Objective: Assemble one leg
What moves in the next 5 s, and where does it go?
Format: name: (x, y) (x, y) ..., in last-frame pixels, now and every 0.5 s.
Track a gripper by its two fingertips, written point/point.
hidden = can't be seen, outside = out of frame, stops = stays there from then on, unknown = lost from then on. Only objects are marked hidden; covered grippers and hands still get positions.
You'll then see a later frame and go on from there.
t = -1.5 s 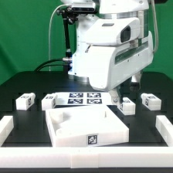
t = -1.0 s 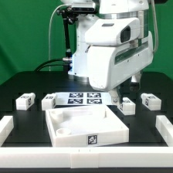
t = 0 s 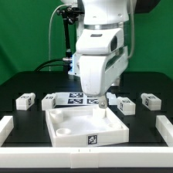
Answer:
white square tabletop: (86, 125) (86, 125) (86, 125) (86, 125) (86, 125) (85, 125) (87, 126) (92, 126) (97, 127) (120, 129) (129, 132)
gripper: (105, 106)/(114, 94) (95, 106)/(101, 95) (88, 106)/(86, 97) (85, 108)/(80, 99) (84, 116)/(78, 105) (83, 116)/(78, 108) (80, 113)/(80, 112) (81, 113)/(81, 112) (97, 114)/(97, 113) (116, 117)/(116, 116) (127, 119)/(127, 118)

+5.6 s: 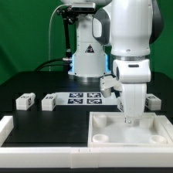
gripper: (129, 123)/(127, 117) (129, 126)/(126, 114) (133, 116)/(131, 106) (135, 106)/(135, 97) (127, 106)/(140, 98) (129, 102)/(151, 98) (148, 97)/(168, 93) (146, 95)/(166, 91) (145, 94)/(165, 91) (143, 101)/(163, 97) (143, 104)/(161, 101)

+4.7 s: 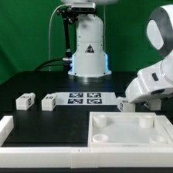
white table leg with tags: (151, 101) (151, 100) (150, 94) (149, 74) (150, 71) (147, 68) (142, 66) (147, 77) (147, 78) (155, 81) (161, 92)
gripper: (143, 103)/(163, 99) (147, 103)/(158, 101) (147, 95)/(155, 93) (147, 71)/(157, 70) (148, 73)/(157, 72) (142, 65)/(152, 64) (137, 63)/(148, 62) (141, 72)/(153, 71) (140, 74)/(152, 73) (146, 75)/(159, 74) (153, 89)/(166, 88)

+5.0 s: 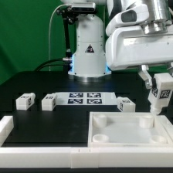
white table leg with tags: (161, 92) (158, 102) (158, 109) (161, 114) (162, 119) (162, 120) stops
gripper: (153, 89)/(166, 88) (150, 93)/(163, 92) (152, 104)/(166, 102) (153, 109)/(167, 108) (155, 115)/(169, 113) (155, 115)/(169, 113) (148, 118)/outside (147, 117)/outside (150, 112)/outside (150, 110)/outside (150, 111)/outside

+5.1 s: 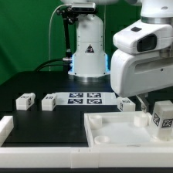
gripper: (151, 111)/outside (149, 116)/outside (154, 117)/(171, 112) (156, 116)/(170, 113) (151, 114)/(168, 115) (153, 112)/(164, 117) (160, 111)/(165, 118) (153, 108)/outside (148, 113)/outside (146, 117)/outside (154, 116)/(170, 115)

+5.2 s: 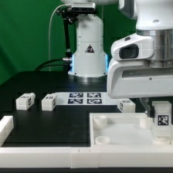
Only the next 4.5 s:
gripper: (154, 116)/(170, 116) (156, 115)/(171, 117) (159, 114)/(169, 120) (157, 111)/outside (151, 114)/outside (144, 118)/outside (143, 118)/outside (153, 117)/(168, 116) (154, 116)/(169, 118) (163, 115)/(171, 120)

